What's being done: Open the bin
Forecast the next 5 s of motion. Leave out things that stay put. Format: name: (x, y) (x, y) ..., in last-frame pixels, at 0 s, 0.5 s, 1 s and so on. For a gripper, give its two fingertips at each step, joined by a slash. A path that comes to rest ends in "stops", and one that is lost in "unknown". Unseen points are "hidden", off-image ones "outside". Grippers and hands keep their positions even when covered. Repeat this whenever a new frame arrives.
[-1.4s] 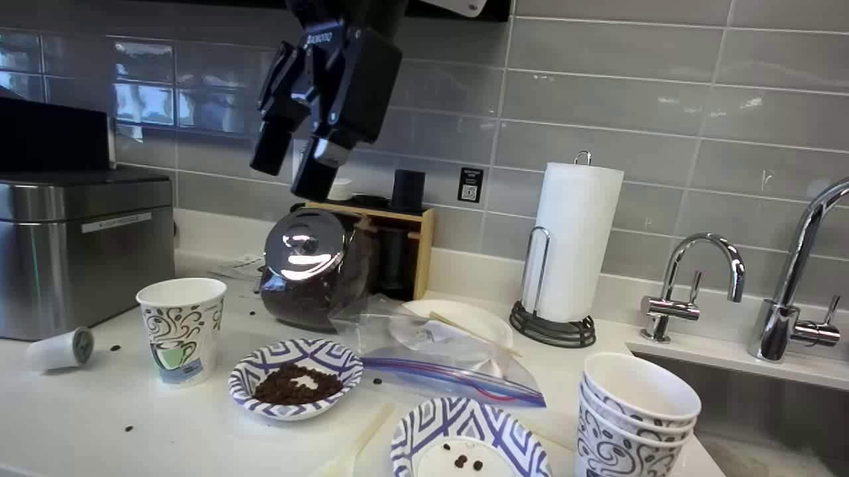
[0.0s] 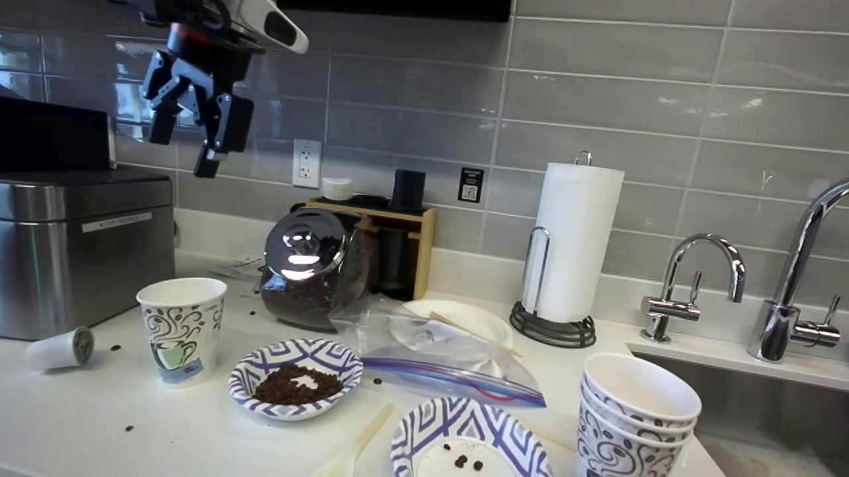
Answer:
bin lid with black underside: (64, 176) (64, 176) (64, 176) (64, 176) (64, 176) (64, 176) (64, 176) (64, 176) (64, 175) (62, 169) (60, 157)
gripper: (204, 178)/(160, 147) (176, 179)/(123, 143) (181, 175)/(129, 140) (170, 167)/(119, 126) (152, 180)/(103, 135) (139, 185)/(96, 137) (135, 190)/(96, 142) (131, 188)/(93, 139) (129, 183)/(91, 133) (120, 169)/(82, 116) (111, 151)/(72, 97)

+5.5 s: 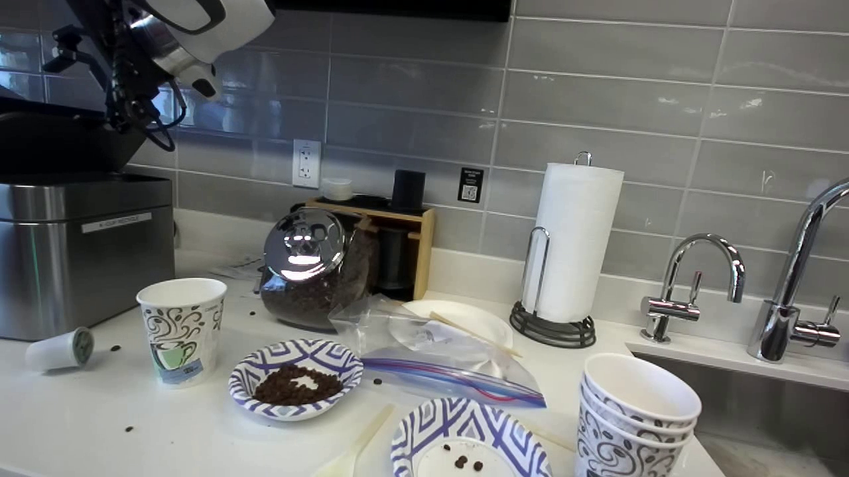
gripper: (91, 130)/(51, 76) (81, 120)/(40, 67) (71, 121)/(30, 70) (62, 112)/(19, 61) (63, 112)/(21, 62) (47, 114)/(6, 64) (45, 109)/(2, 58) (39, 108)/outside (23, 106)/outside outside outside

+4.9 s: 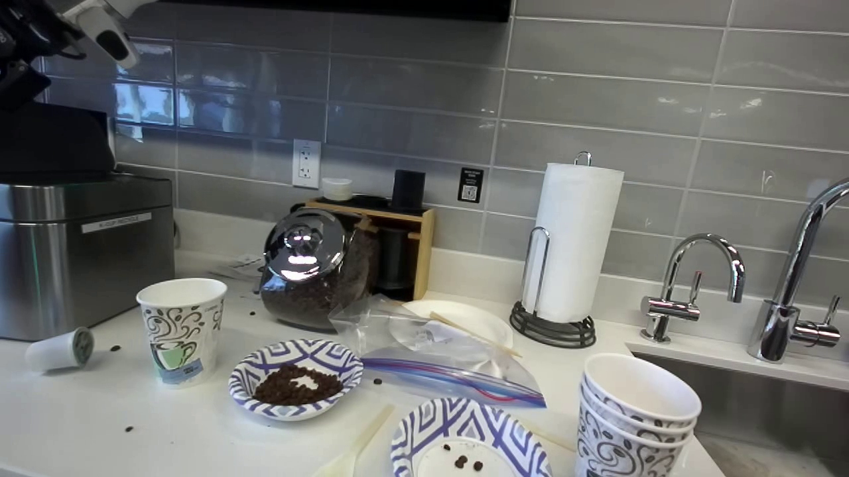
gripper: outside outside (21, 185)/outside (49, 248)/outside (48, 252)/outside (73, 280)/outside (74, 316)/outside (82, 336)/outside (83, 346)/outside (60, 357)/(30, 359) (68, 354)/(36, 356)

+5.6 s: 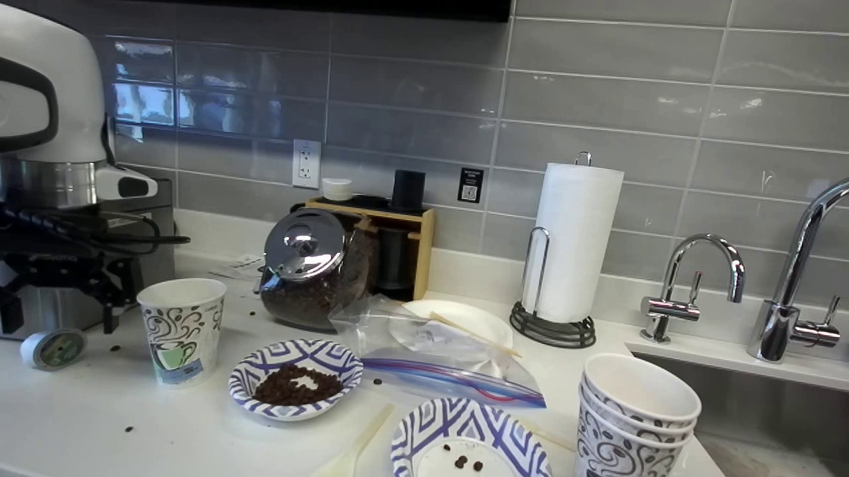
white coffee pod: (53, 348) (59, 346) (53, 348) (56, 346) (61, 342) (54, 338) (51, 290) (81, 209) (80, 151) (72, 148) (70, 166)
gripper: (108, 330)/(18, 330) (100, 331)/(14, 327) (91, 340)/(10, 334) (72, 350)/(25, 346) (67, 349)/(39, 346) (57, 345)/(31, 342) (55, 299)/(25, 294) (89, 212)/(59, 208) (89, 153)/(61, 148) (81, 151)/(54, 146) (96, 157)/(37, 145)

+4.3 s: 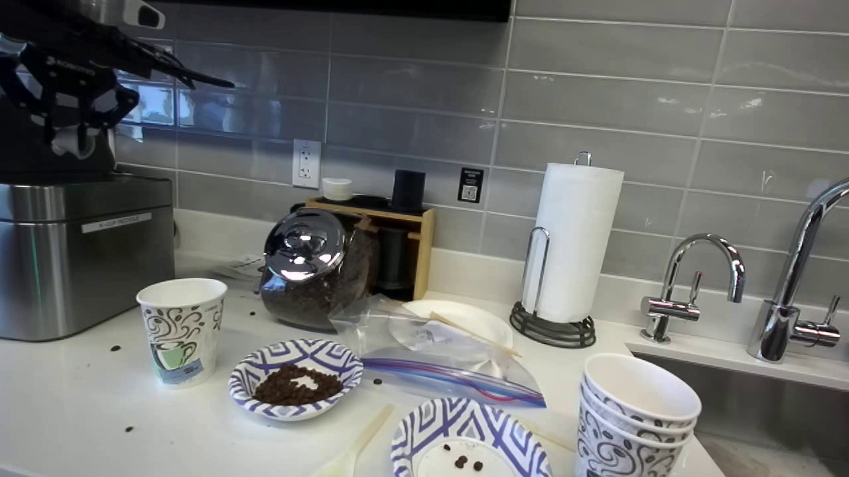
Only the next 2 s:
white coffee pod: (73, 140) (70, 164) hidden hidden hidden
gripper: (82, 149)/(55, 144) (87, 156)/(46, 148) (110, 154)/(25, 137) (108, 155)/(20, 134) (88, 159)/outside

